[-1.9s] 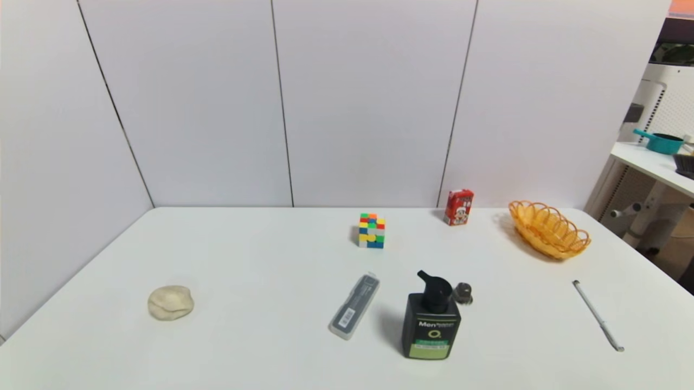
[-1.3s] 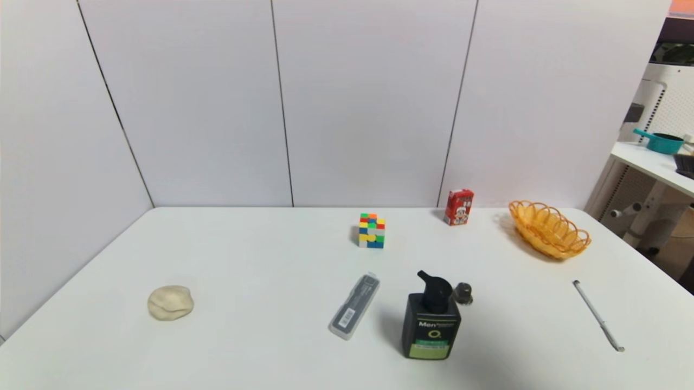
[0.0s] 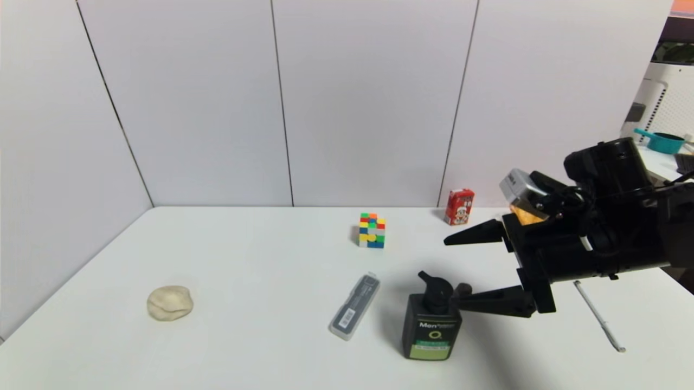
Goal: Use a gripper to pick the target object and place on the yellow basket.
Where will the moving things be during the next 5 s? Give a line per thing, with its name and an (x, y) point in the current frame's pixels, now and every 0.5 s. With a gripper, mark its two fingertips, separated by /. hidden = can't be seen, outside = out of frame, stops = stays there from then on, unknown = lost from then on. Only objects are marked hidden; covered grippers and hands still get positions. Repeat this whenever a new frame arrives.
black pump bottle with green label: (432, 319) (432, 319) (432, 319) (432, 318) (432, 313) (433, 307) (442, 288) (506, 188) (556, 143) (569, 163) (558, 190)
black robot gripper: (445, 242)/(453, 303) (440, 257)/(447, 321) (436, 273)/(441, 339) (431, 287)/(435, 355) (428, 288)/(430, 343) (425, 289)/(424, 331) (430, 277)/(426, 306) (488, 184)/(482, 202) (543, 143)/(535, 154) (561, 161)/(552, 170) (551, 185)/(543, 194)

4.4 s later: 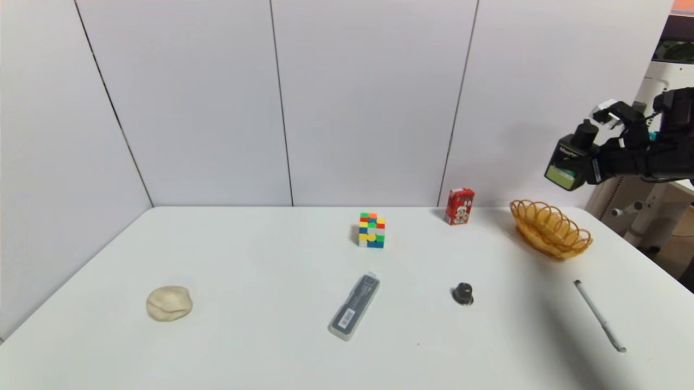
black pump bottle with green label: (571, 157) (561, 184) (555, 198) (553, 209) stops
black robot gripper: (563, 156)/(554, 165) (553, 180)/(545, 189) (548, 193)/(540, 201) (547, 202)/(538, 212) (561, 191)/(539, 203) (583, 161)/(552, 179) (624, 134)/(582, 160) (671, 163)/(625, 194) outside outside outside

